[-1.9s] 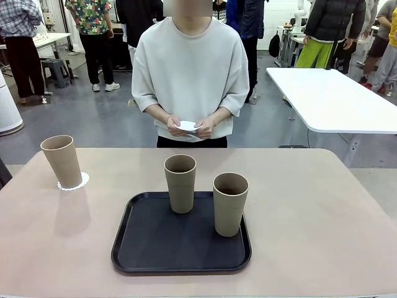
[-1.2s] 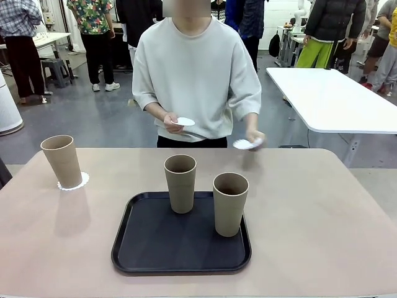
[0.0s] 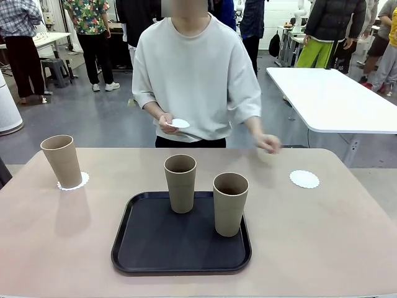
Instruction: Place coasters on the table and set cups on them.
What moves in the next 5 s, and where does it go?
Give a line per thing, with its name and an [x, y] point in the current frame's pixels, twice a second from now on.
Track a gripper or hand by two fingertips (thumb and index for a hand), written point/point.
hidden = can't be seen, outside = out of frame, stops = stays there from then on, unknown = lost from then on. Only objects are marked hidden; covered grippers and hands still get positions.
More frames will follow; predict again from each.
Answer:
hand on the right: [262, 147]/[273, 151] [195, 127]/[198, 133] [179, 123]/[180, 128] [179, 123]/[180, 128] [184, 122]/[184, 128] [189, 120]/[188, 127] stops
robot's right gripper: outside outside outside [341, 149]/[332, 152] [298, 160]/[292, 175] [299, 157]/[294, 173] [279, 156]/[283, 176] [279, 179]/[292, 202] [279, 180]/[291, 203] [270, 179]/[278, 200] [261, 188]/[270, 211]

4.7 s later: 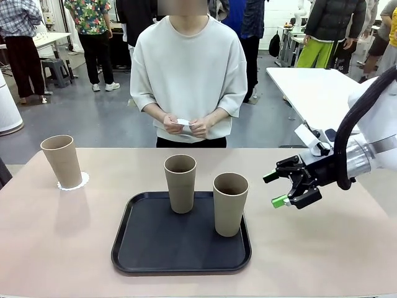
tall brown cup: [230, 204] [230, 204] [230, 204] [230, 204] [230, 204] [230, 204] [230, 204] [230, 204] [230, 204] [228, 204] [232, 196]
robot's right gripper: [265, 182]/[274, 204] [259, 187]/[267, 210] [251, 188]/[257, 211] [246, 190]/[253, 214] [241, 188]/[247, 212] [238, 195]/[244, 218] [237, 195]/[244, 217] [234, 192]/[240, 214] [229, 196]/[235, 218] [223, 210]/[223, 210] [225, 198]/[230, 216]

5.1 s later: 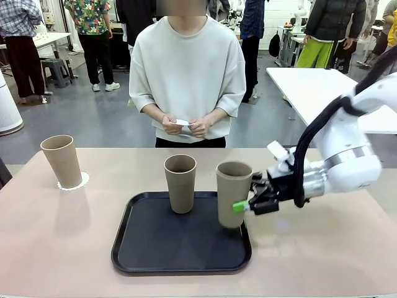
tall brown cup: [233, 194] [251, 158] [266, 130] [289, 120] [324, 102] [335, 105] [332, 122] [328, 138] [321, 144] [318, 147] [315, 149]
robot's right gripper: [228, 192]/[233, 209] [257, 130]/[262, 143] [258, 130]/[264, 142] [279, 118]/[286, 132] [326, 98]/[333, 107] [330, 96]/[336, 104] [327, 113]/[336, 123] [319, 136]/[331, 148] [313, 142]/[322, 154] [311, 146]/[319, 157] [308, 148]/[316, 158]

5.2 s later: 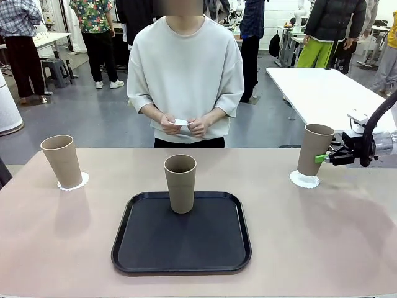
tall brown cup: [315, 150] [313, 149] [311, 151] [311, 157] stops
robot's right gripper: [308, 148]/[316, 158] [307, 148]/[315, 158] [305, 149]/[313, 160] [304, 155]/[312, 165] [304, 155]/[312, 165] [305, 155]/[313, 166] [305, 157]/[315, 170] [308, 160]/[317, 172] [322, 164]/[329, 174] [361, 154]/[368, 166] [364, 129]/[378, 147]

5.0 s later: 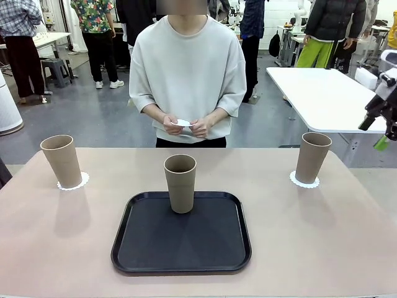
white paper coaster: [183, 123] [183, 123] [184, 122] [185, 121] [186, 120] [187, 119] [187, 119] [188, 120] [189, 121] [190, 131] [190, 153]
hand on the left: [177, 122]/[184, 127] [177, 122]/[184, 127] [178, 122]/[184, 127] [179, 121]/[185, 126] [181, 119]/[186, 125] [182, 119]/[187, 124] [181, 119]/[186, 124] [181, 119]/[186, 125] [181, 121]/[185, 125] [180, 130]/[182, 133] [179, 149]/[176, 154]
robot's right gripper: [364, 129]/[378, 147] [360, 126]/[376, 146] [360, 126]/[375, 146] [360, 125]/[374, 145] [383, 131]/[371, 147] [396, 145]/[380, 155] outside outside outside outside outside

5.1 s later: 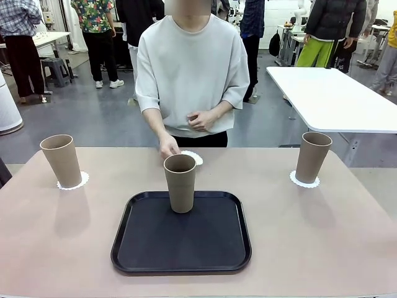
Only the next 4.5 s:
white paper coaster: [190, 158] [189, 169] stops
hand on the left: [179, 153]/[175, 158] [180, 160]/[174, 165] [188, 146]/[184, 151] [151, 151]/[148, 157] [148, 153]/[146, 160] [147, 154]/[145, 160] [154, 152]/[152, 159] [162, 150]/[160, 157] [163, 149]/[160, 157] [159, 150]/[158, 158]
hand on the right: [187, 115]/[188, 122] [186, 116]/[187, 123] [184, 118]/[187, 125] [216, 148]/[219, 156] [218, 150]/[221, 158] [218, 152]/[220, 159] [221, 149]/[223, 156] [226, 148]/[229, 155] stops
robot's left gripper: outside outside outside outside outside outside [23, 140]/[35, 138] [92, 179]/[93, 162] [104, 190]/[103, 172] [103, 186]/[103, 168]

